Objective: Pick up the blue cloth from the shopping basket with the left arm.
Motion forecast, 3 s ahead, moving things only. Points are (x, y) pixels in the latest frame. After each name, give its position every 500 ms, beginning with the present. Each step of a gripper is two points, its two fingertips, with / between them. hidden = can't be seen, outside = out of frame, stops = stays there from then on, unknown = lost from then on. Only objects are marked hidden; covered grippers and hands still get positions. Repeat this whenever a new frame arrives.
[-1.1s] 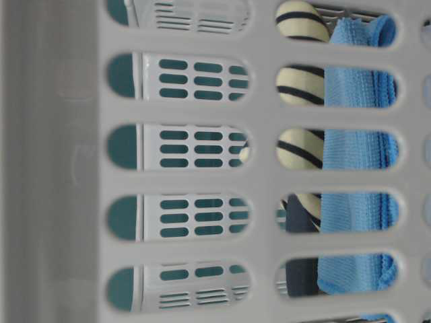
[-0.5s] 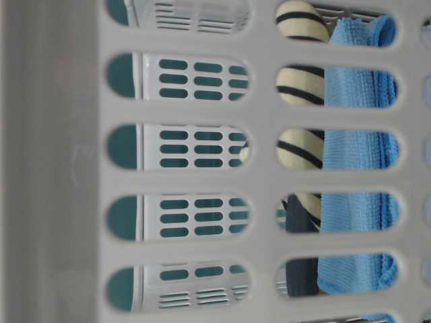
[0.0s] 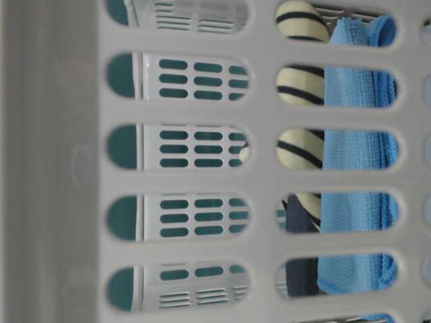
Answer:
blue cloth: (358, 167) (358, 167) (359, 167) (334, 162) (267, 151) (186, 169) (96, 205)
robot gripper: outside (245, 178)/(236, 230) (355, 173)/(352, 226) (340, 177)/(351, 197) (240, 166)/(240, 187) outside outside

